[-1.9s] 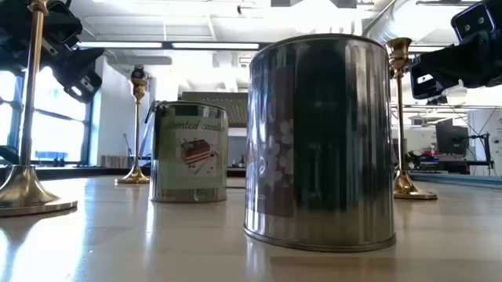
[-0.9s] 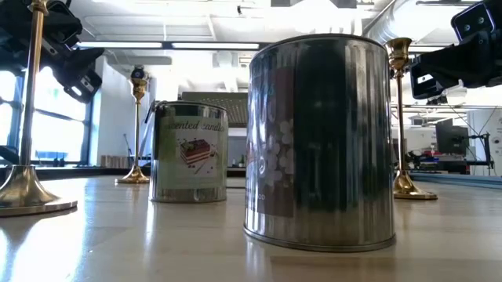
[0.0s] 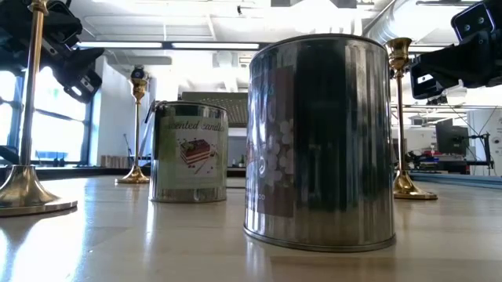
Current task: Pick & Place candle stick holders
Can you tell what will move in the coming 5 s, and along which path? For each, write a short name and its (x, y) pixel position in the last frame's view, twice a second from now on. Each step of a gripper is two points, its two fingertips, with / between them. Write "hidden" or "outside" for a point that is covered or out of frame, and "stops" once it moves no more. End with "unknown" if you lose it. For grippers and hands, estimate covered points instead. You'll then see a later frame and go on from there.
robot's left gripper: (102, 59)/(79, 32) (119, 69)/(101, 50) (126, 70)/(114, 50) (126, 9)/outside outside outside outside (122, 5)/outside (108, 36)/(110, 31) (118, 44)/(119, 38) (128, 43)/(130, 39)
robot's right gripper: (419, 61)/(418, 61) (419, 61)/(418, 61) (419, 61)/(418, 61) (419, 61)/(418, 61) (419, 60)/(418, 61) (419, 60)/(418, 60) (411, 60)/(410, 60) (401, 21)/(400, 22) outside outside outside

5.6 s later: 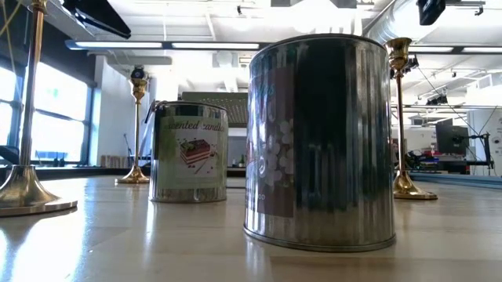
brass candlestick holder: (136, 132) (136, 132) (136, 132) (136, 132) (136, 132) (136, 132) (136, 132) (136, 132) (136, 132) (132, 131) (148, 83)
robot's left gripper: (133, 37)/(133, 33) (132, 39)/(133, 31) (126, 46)/(125, 41) (119, 54)/(118, 49) (130, 53)/(131, 44) (132, 75)/(134, 66) (140, 93)/(141, 83) (144, 99)/(146, 90) (144, 96)/(144, 92) (145, 94)/(145, 90) (154, 49)/(154, 43)
robot's right gripper: outside outside outside outside outside outside outside outside/(391, 0) stops

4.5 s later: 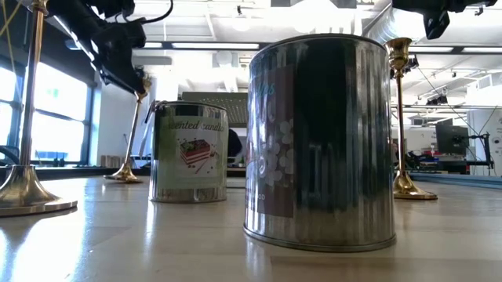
brass candlestick holder: (132, 131) (148, 83) (154, 36) (189, 42) (226, 57) (228, 69) (228, 76) (229, 83) stops
robot's left gripper: (145, 94)/(145, 90) (154, 49)/(154, 43) (159, 3)/outside (195, 19)/(196, 15) (224, 35)/(225, 31) (227, 47)/(228, 44) (228, 53)/(229, 50) (230, 61)/(231, 57) stops
robot's right gripper: (391, 2)/(391, 2) (391, 4)/(391, 4) (392, 6)/(391, 6) (392, 6)/(392, 6) (393, 4)/(392, 4) (386, 12)/(386, 12) stops

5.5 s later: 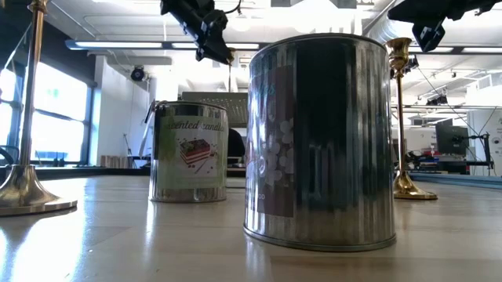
robot's left gripper: (227, 63)/(230, 58) (222, 67)/(225, 62) (203, 50)/(205, 45) (196, 16)/(196, 7) (197, 16)/(197, 8) (195, 16)/(195, 7) (193, 17)/(194, 8) (193, 9)/outside (193, 9)/outside (192, 4)/outside outside
robot's right gripper: (387, 14)/(386, 14) (387, 12)/(387, 13) (387, 12)/(387, 13) (386, 28)/(386, 29) (386, 28)/(385, 29) (386, 35)/(386, 36) (387, 36)/(387, 42) (387, 33)/(387, 44) (390, 23)/(389, 39) (393, 18)/(389, 41) (397, 8)/(388, 47)

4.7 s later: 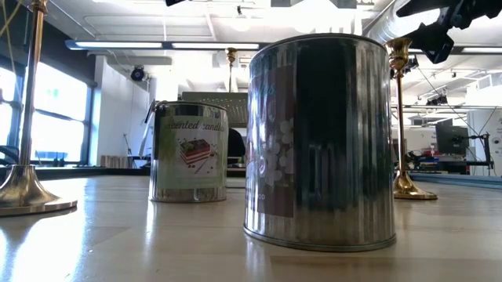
robot's right gripper: (395, 14)/(389, 44) (395, 11)/(386, 48) (395, 68)/(396, 84) (386, 105)/(396, 119) (384, 128)/(392, 136) (386, 140)/(397, 148) (382, 143)/(395, 148) (378, 149)/(393, 151) (373, 156)/(385, 159) (364, 152)/(377, 157) (357, 151)/(369, 157)

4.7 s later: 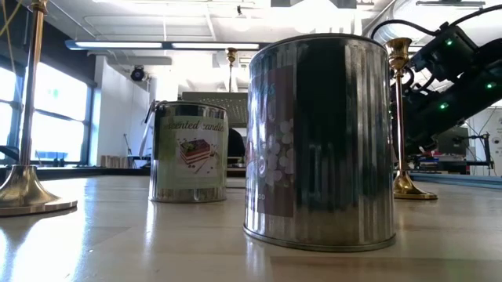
robot's right gripper: (362, 152)/(375, 158) (357, 155)/(369, 160) (354, 150)/(365, 155) (352, 145)/(359, 148) (352, 145)/(358, 149) (353, 145)/(359, 150) (353, 144)/(358, 150) (353, 144)/(358, 150) (353, 145)/(358, 150) (352, 143)/(357, 149) (351, 141)/(357, 149)

